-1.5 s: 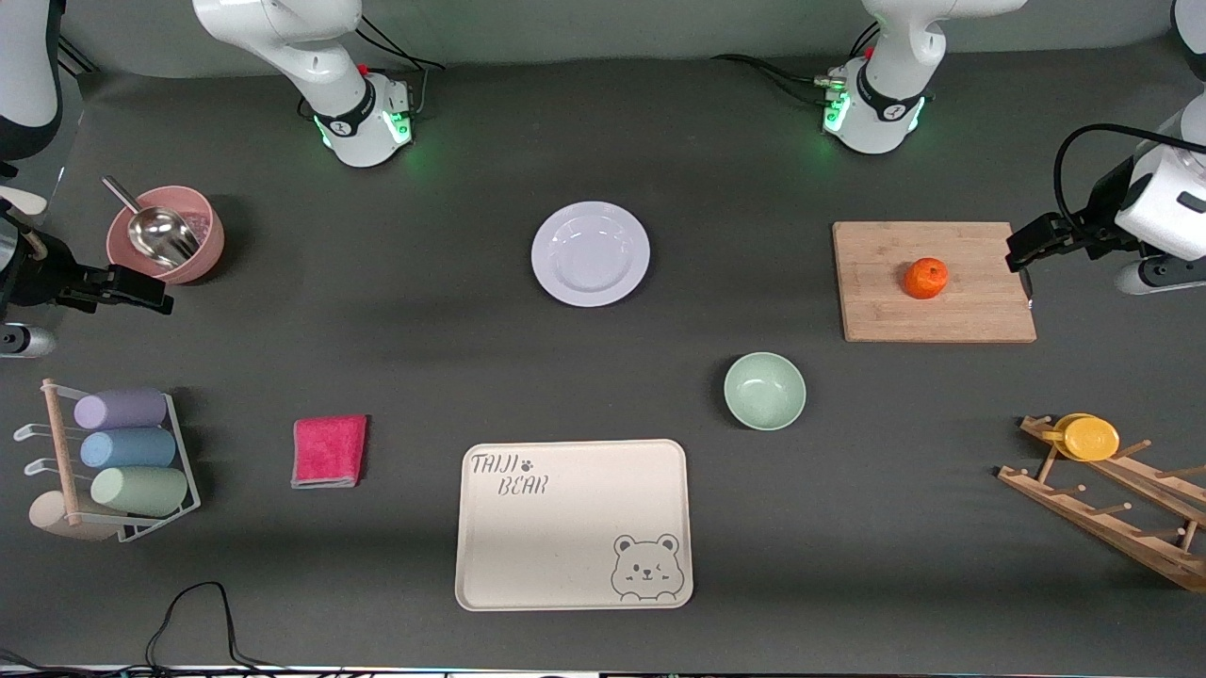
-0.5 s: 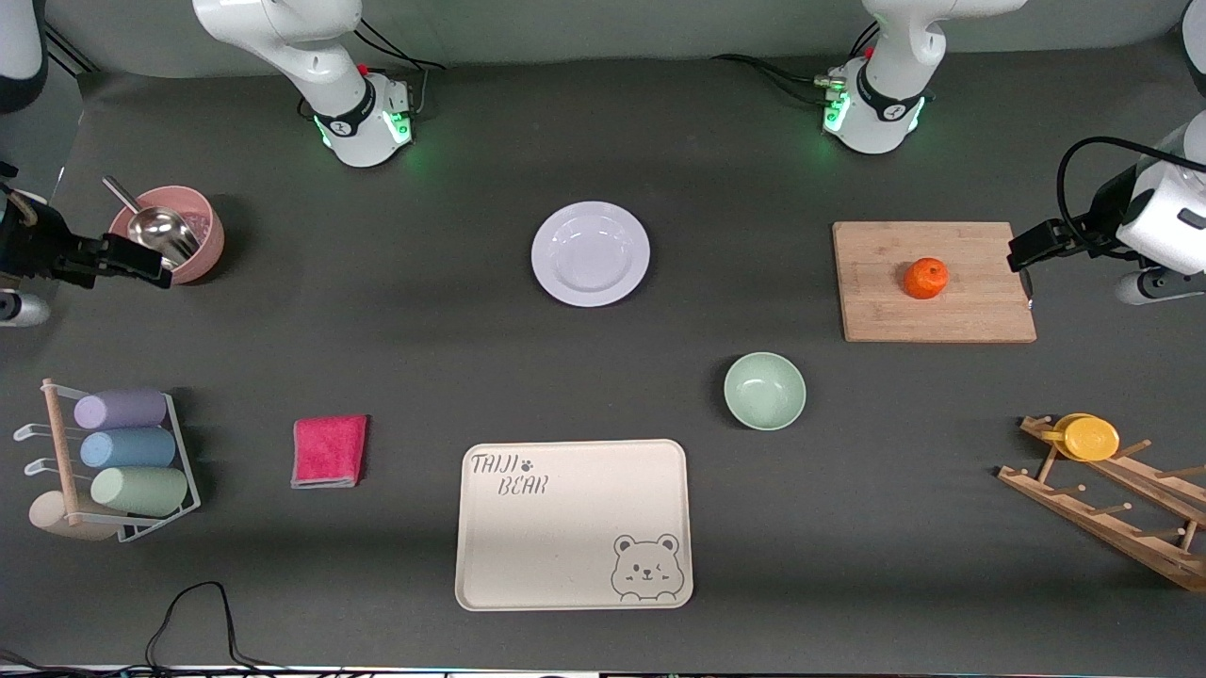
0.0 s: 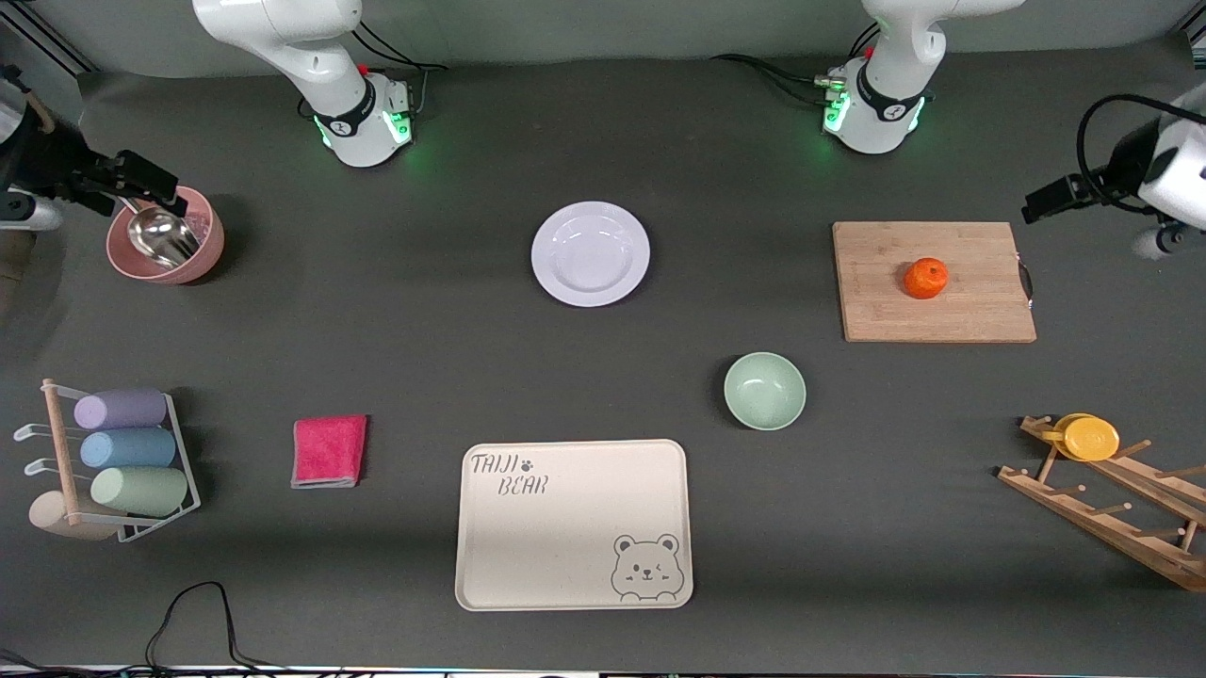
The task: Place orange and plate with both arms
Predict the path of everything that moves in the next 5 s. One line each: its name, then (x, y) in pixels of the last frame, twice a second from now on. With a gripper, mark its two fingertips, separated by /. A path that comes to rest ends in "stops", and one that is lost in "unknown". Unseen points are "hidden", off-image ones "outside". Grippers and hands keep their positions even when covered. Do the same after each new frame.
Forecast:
orange: (925, 279) (925, 279) (925, 279) (925, 279) (925, 279) (930, 277) (958, 270) (985, 262) (1019, 264) (949, 268) (769, 266)
robot's left gripper: (1029, 218)/(1100, 201) (981, 209)/(1043, 195) (935, 236)/(988, 226) (914, 265)/(964, 257) (903, 282)/(950, 276) (905, 282)/(949, 277) (909, 283)/(943, 279) (941, 271)/(979, 265) (1005, 258)/(1054, 253) (941, 299)/(995, 292) (713, 328)/(757, 315)
robot's right gripper: (115, 211)/(182, 213) (182, 186)/(246, 186) (273, 178)/(320, 169) (348, 204)/(374, 184) (406, 224)/(417, 201) (432, 244)/(437, 222) (440, 252)/(444, 232) (451, 249)/(453, 233) (456, 248)/(458, 237) stops

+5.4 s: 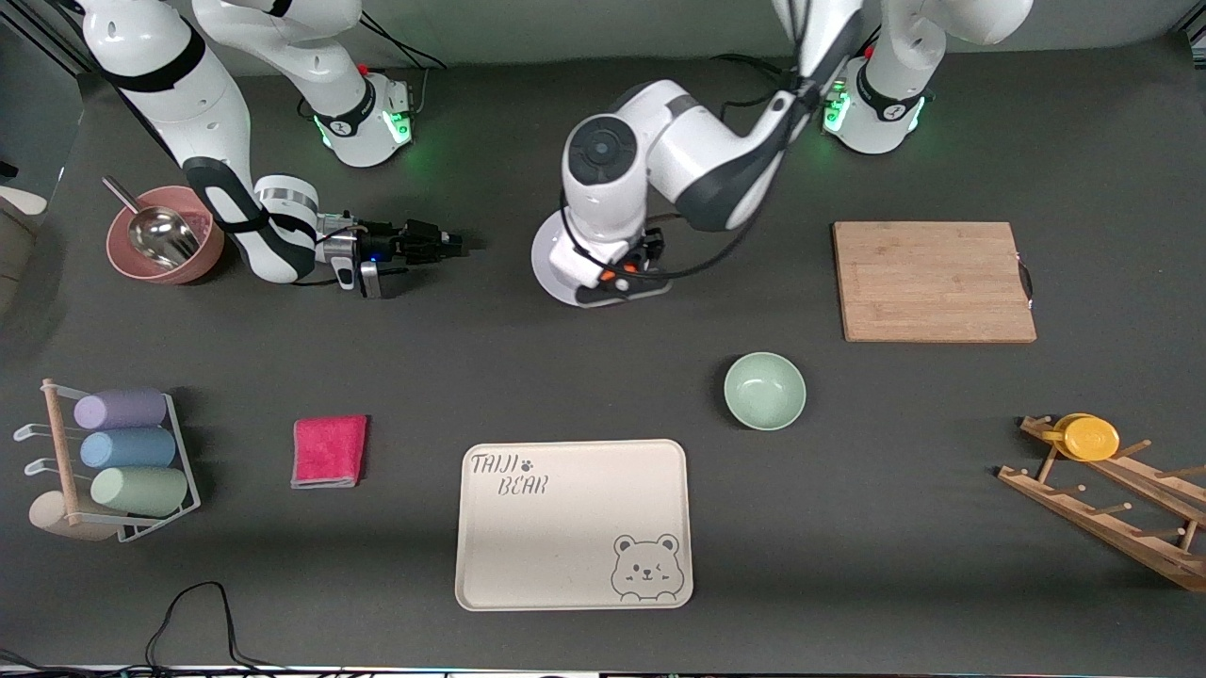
orange: (618, 264) (608, 262) (598, 260) (588, 258) (588, 258) (588, 258) (588, 258) (588, 258) (589, 258) (597, 264) (585, 303)
pale lavender plate: (590, 254) (590, 254) (590, 254) (590, 254) (590, 254) (590, 254) (590, 254) (590, 254) (592, 254) (601, 260) (589, 300)
robot's left gripper: (594, 274)/(634, 266) (572, 260)/(607, 254) (577, 255)/(611, 249) (570, 257)/(610, 249) (570, 264)/(617, 252) (707, 325)/(762, 307) (907, 369)/(966, 348) (1018, 317)/(1082, 295) (1010, 306)/(1081, 290) (1019, 308)/(1091, 290) (1049, 293)/(1127, 275)
robot's right gripper: (460, 249)/(462, 240) (460, 249)/(462, 240) (460, 249)/(462, 240) (460, 249)/(462, 240) (461, 251)/(462, 242) (480, 257)/(482, 248) (528, 259)/(531, 250) (538, 263)/(540, 255) (544, 261)/(544, 260) (552, 268)/(552, 267) (534, 287)/(534, 286)

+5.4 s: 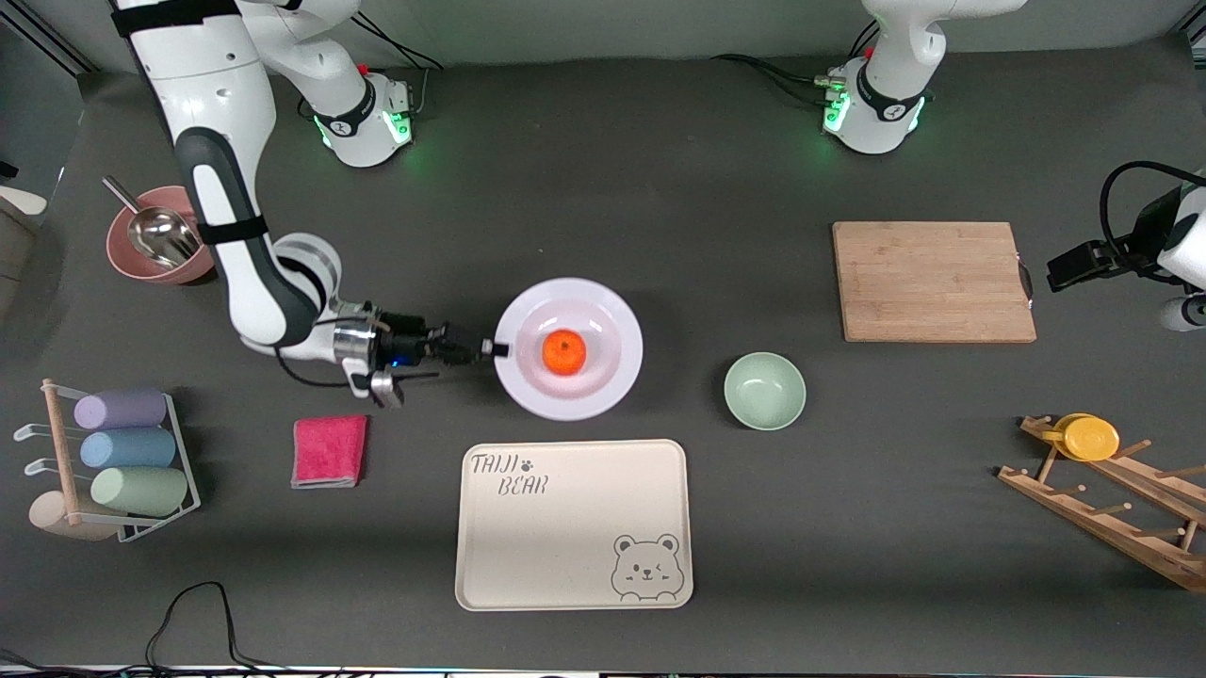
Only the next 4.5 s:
orange: (563, 352) (565, 449) (569, 495) stops
pale lavender plate: (567, 348) (570, 445) (574, 492) stops
robot's left gripper: (1055, 284)/(1135, 270) (1070, 282)/(1150, 267) (1091, 287)/(1176, 273) (1085, 309)/(1169, 296) (1062, 299)/(1144, 288) (1041, 286)/(1118, 277) (1061, 266)/(1142, 256) (1068, 271)/(1151, 262) (1077, 272)/(1164, 264) (1075, 272)/(1162, 265)
robot's right gripper: (509, 353)/(509, 352) (504, 456)/(504, 455) (517, 494)/(517, 494) (517, 498)/(518, 498) (519, 497)/(519, 496) (512, 498)/(517, 495) (471, 499)/(487, 495) (352, 484)/(396, 465) (202, 395)/(260, 382) (138, 315)/(202, 308)

